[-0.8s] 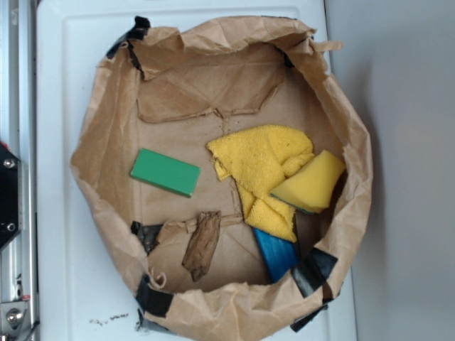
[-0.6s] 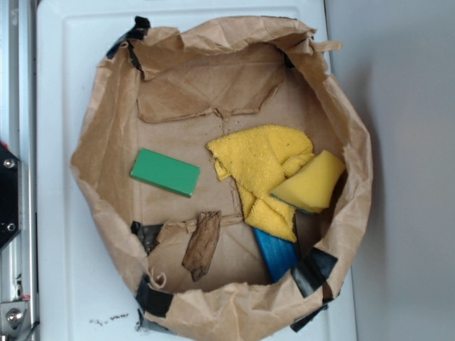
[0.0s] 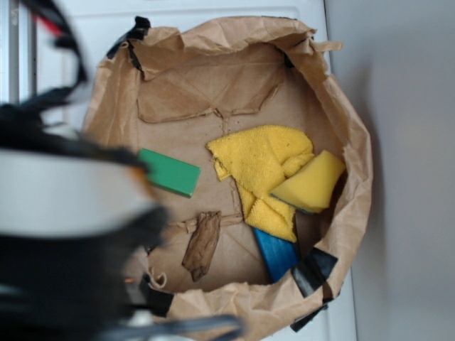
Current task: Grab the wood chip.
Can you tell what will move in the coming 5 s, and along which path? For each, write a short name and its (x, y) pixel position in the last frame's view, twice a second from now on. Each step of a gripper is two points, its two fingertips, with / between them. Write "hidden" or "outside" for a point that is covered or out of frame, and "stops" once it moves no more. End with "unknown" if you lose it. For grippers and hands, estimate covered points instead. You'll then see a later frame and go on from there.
green block: (165, 173) (165, 173) hidden (165, 173) (165, 173) (165, 173) (165, 173) (165, 173) (165, 173) (168, 169) (173, 162)
black robot gripper: (121, 195)/(117, 266) (173, 196)/(166, 262) (202, 197)/(195, 255) (136, 175)/(124, 226) (101, 184)/(90, 232) (114, 196)/(107, 245) (147, 202)/(142, 251) (173, 206)/(169, 255) (188, 204)/(195, 253) (190, 206)/(213, 253) (183, 213)/(224, 254)

